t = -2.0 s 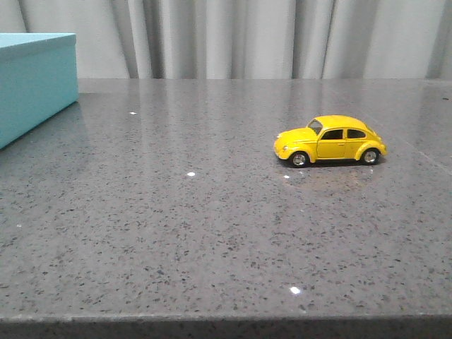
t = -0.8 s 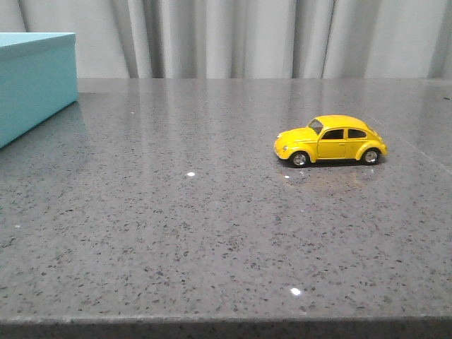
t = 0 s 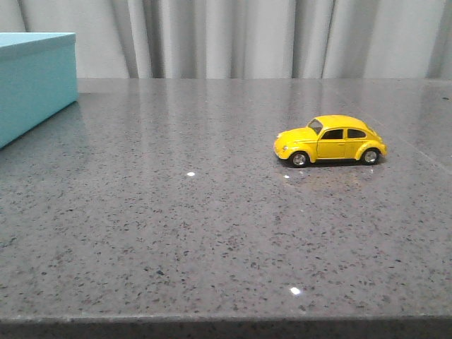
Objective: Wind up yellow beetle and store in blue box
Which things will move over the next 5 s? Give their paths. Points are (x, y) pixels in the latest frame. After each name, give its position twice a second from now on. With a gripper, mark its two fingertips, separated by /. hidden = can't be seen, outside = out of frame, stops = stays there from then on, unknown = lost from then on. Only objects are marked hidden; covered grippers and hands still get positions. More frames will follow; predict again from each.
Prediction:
yellow toy beetle car: (331, 141) (331, 141) (331, 141) (331, 141) (331, 141) (331, 141) (331, 141) (331, 141) (367, 140) (400, 139) (316, 140)
robot's right gripper: outside outside outside outside (355, 41)/(406, 52) (298, 85)/(348, 91) (296, 115)/(345, 120) (295, 119)/(344, 124) (335, 121)/(386, 122) (384, 113)/(438, 111) (414, 10)/outside

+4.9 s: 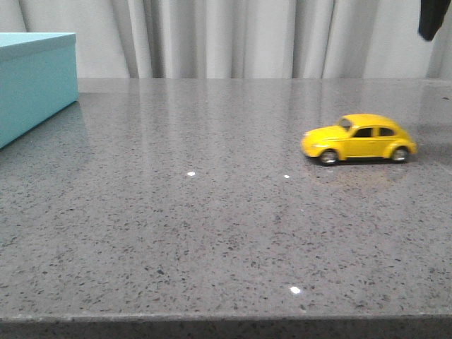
yellow toy beetle car: (359, 139) (142, 145) (92, 147) (42, 148) (42, 148) (42, 148) (42, 148) (42, 148) (61, 93) hidden hidden
robot's left gripper: outside outside outside outside (48, 47)/(55, 68) (61, 96)/(66, 118) (65, 122)/(70, 143) (64, 128)/(66, 141) (84, 88)/(88, 97) outside outside
robot's right gripper: (409, 28)/outside outside outside outside outside stops

